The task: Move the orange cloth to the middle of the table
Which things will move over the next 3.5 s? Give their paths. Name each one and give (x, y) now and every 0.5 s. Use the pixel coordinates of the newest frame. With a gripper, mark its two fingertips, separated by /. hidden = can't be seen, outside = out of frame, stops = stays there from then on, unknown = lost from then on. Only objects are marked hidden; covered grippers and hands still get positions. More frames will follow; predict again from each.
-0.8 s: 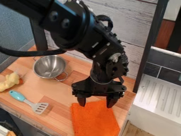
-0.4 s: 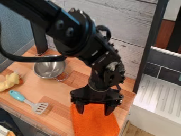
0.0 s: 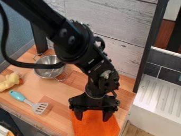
orange cloth: (94, 120) (94, 120) (96, 118) (103, 106) (107, 93) (96, 84) (89, 82) (82, 81)
black robot gripper: (79, 120)/(105, 122) (80, 127)/(105, 127) (82, 127)/(105, 127) (91, 110)/(113, 110) (94, 96)/(115, 95) (84, 86)/(104, 84) (77, 82)/(96, 79) (70, 77)/(89, 75)

